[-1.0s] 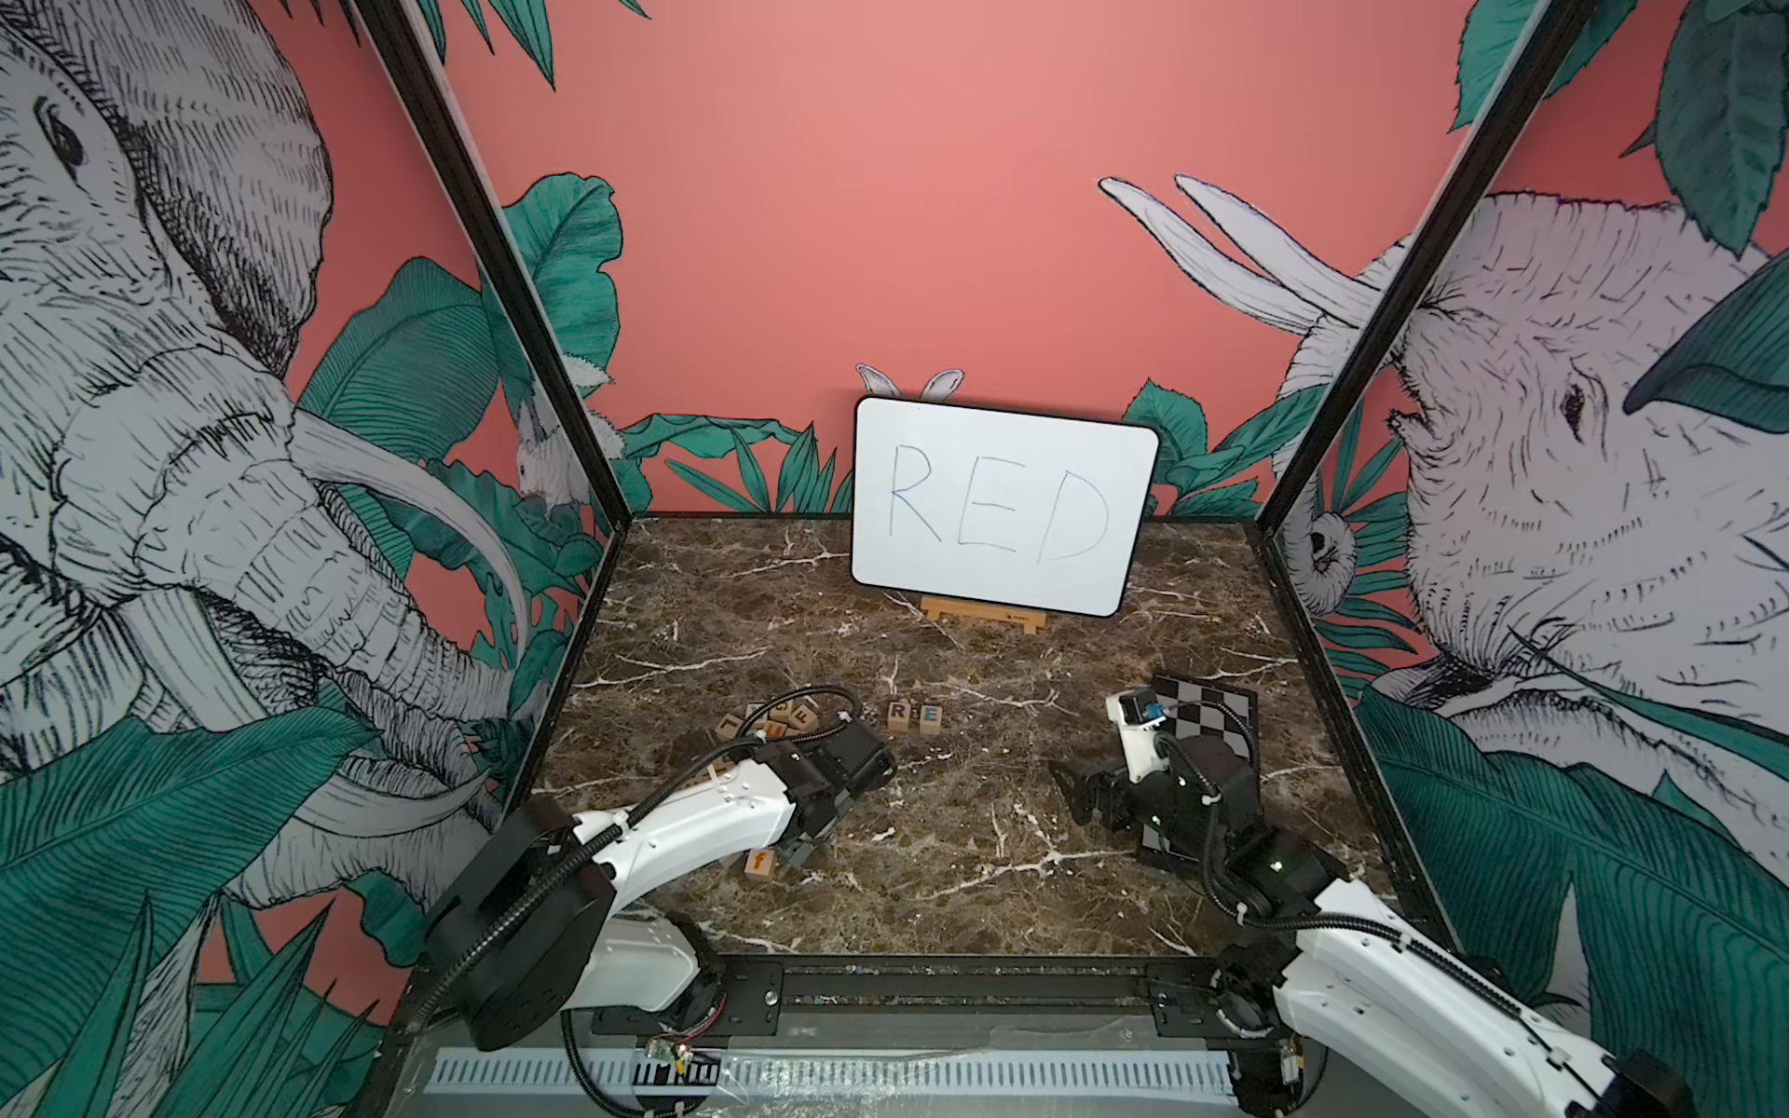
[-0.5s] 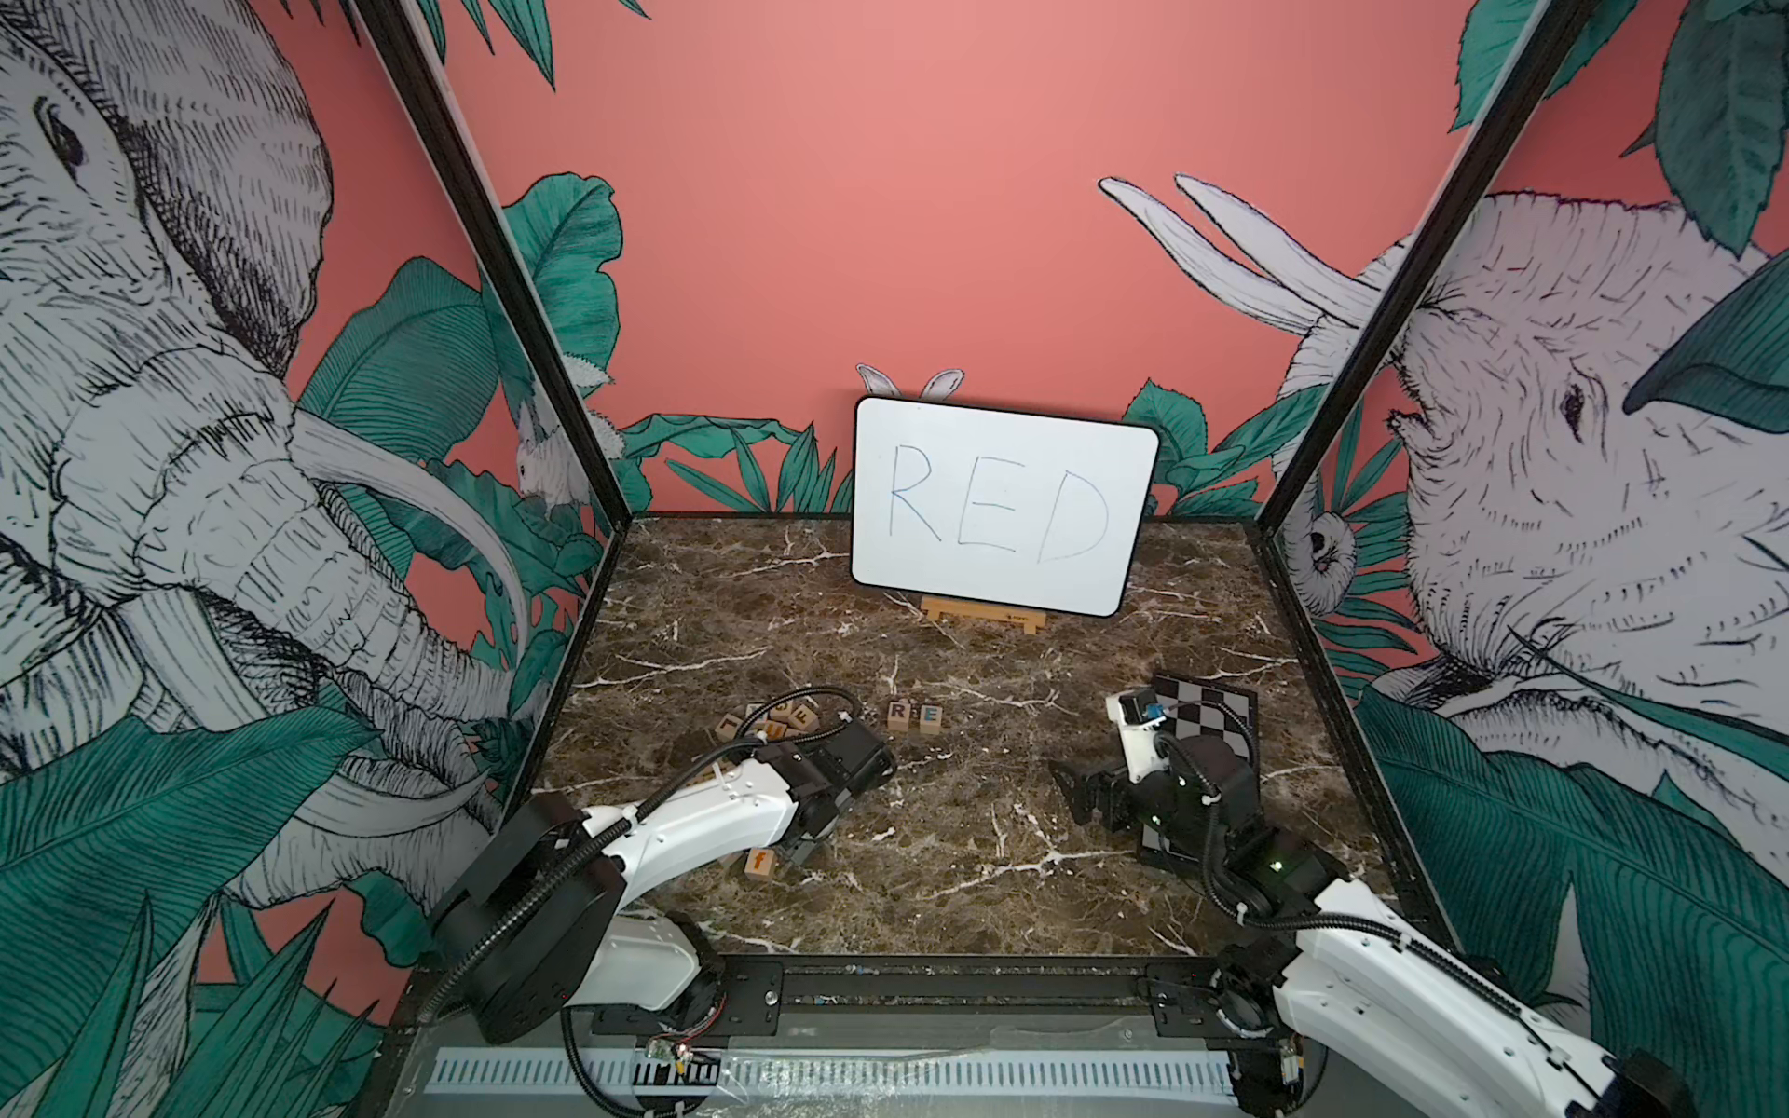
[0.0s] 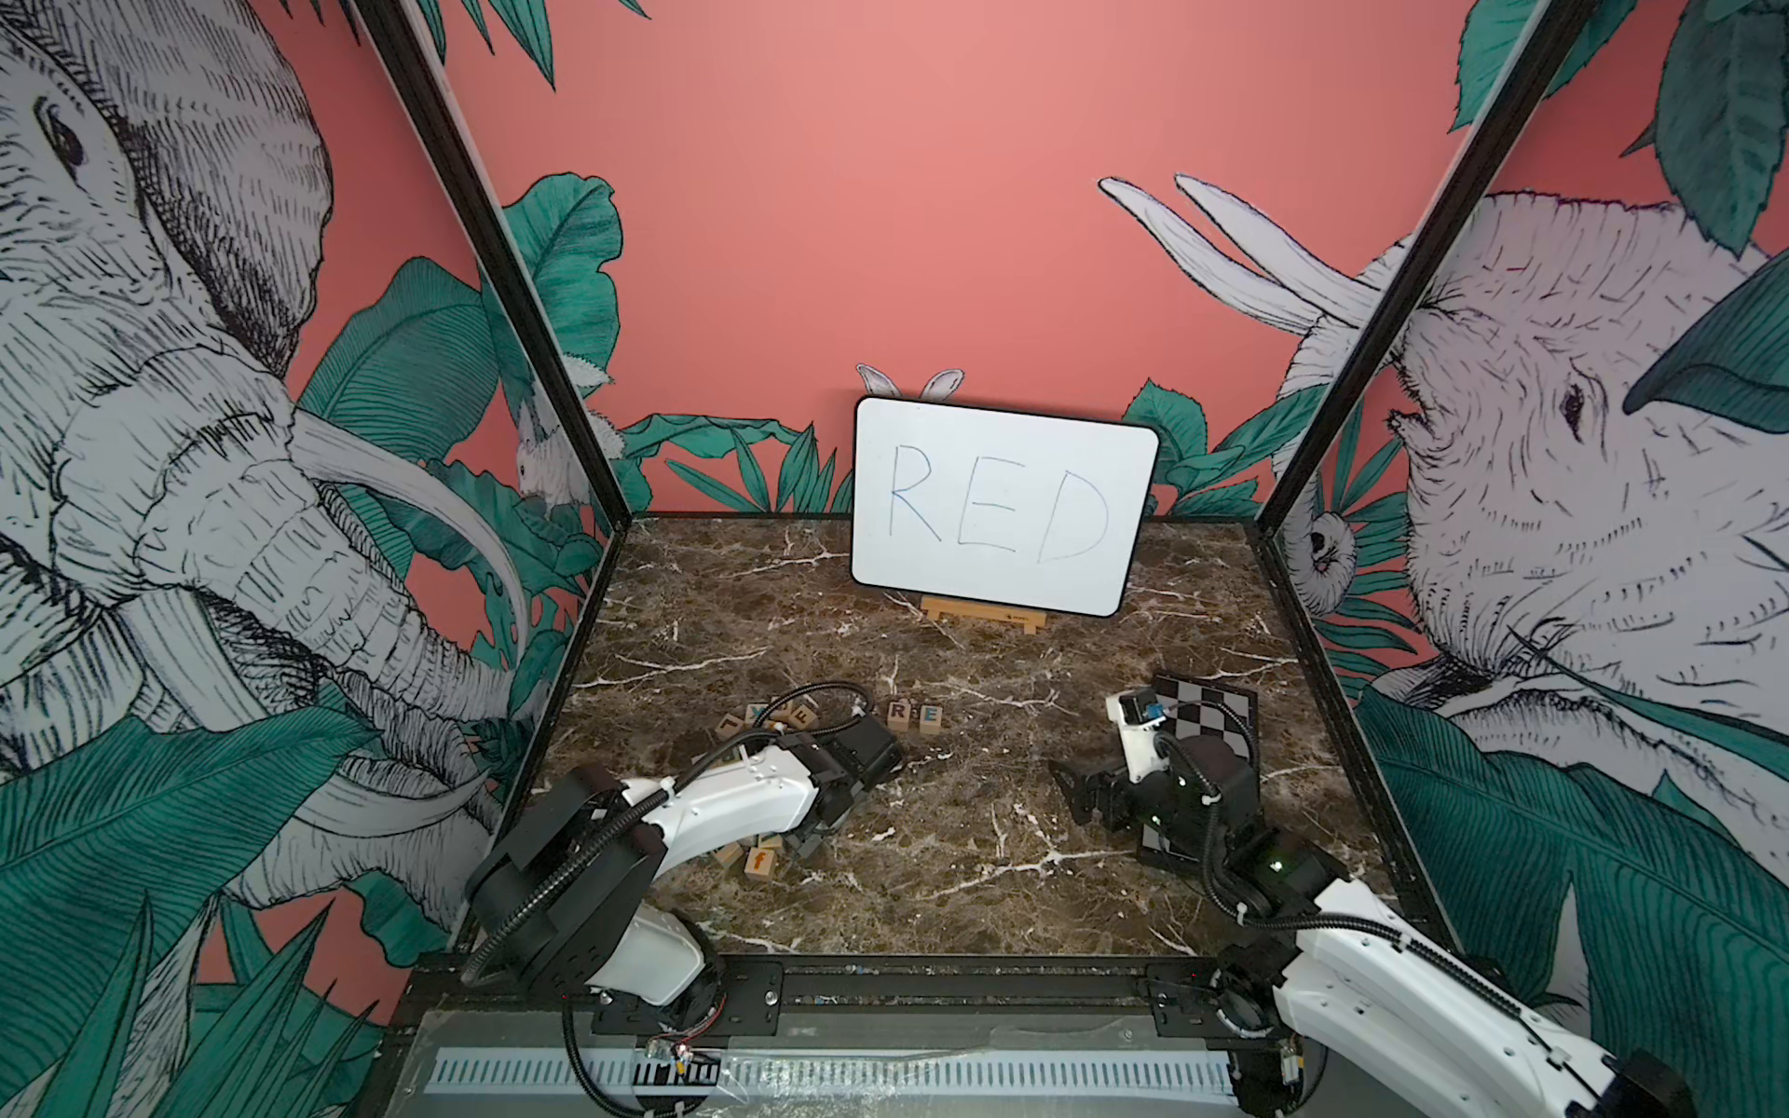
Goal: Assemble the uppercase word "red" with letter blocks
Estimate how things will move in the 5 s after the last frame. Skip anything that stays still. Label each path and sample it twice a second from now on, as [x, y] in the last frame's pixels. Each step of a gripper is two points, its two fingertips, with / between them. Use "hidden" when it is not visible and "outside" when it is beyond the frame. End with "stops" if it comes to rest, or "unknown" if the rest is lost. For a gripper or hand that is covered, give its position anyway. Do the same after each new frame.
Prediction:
left gripper: [791, 833]/[780, 811] [812, 805]/[801, 785] [824, 794]/[810, 776] [859, 789]/[840, 775] [908, 782]/[886, 774] [962, 761]/[939, 755] [986, 747]/[964, 741] [981, 736]/[959, 730] stops

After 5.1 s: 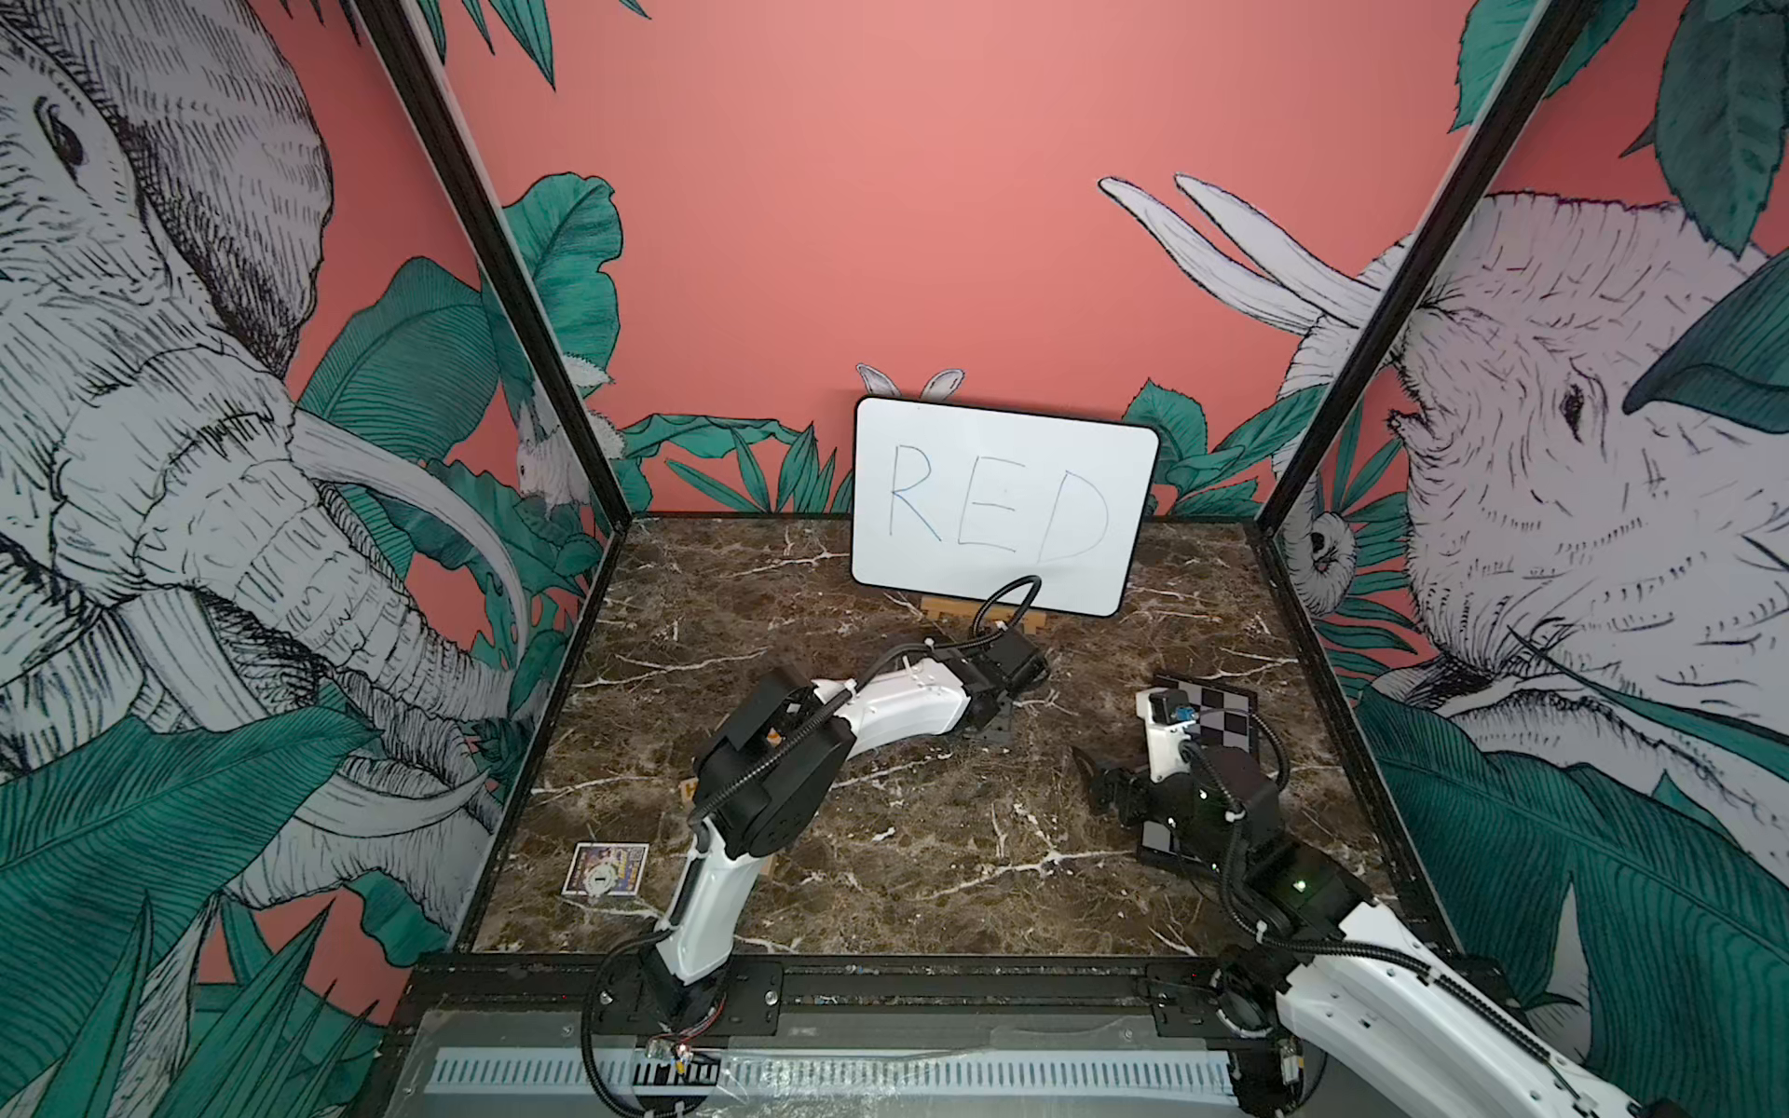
left gripper: [984, 724]/[953, 718] [987, 721]/[953, 716] [920, 774]/[906, 749] [932, 755]/[905, 745] [880, 708]/[841, 703] [812, 692]/[759, 690] [739, 676]/[669, 680] [724, 679]/[653, 685] [734, 668]/[664, 673] [748, 665]/[681, 668] [749, 665]/[682, 668]
right gripper: [1073, 749]/[1118, 752] [1073, 749]/[1118, 752] [1073, 749]/[1118, 752] [1076, 748]/[1120, 750] [1100, 738]/[1147, 738] [1171, 714]/[1231, 714] [1199, 703]/[1267, 704] [1192, 688]/[1260, 690] [1172, 675]/[1242, 677] stops

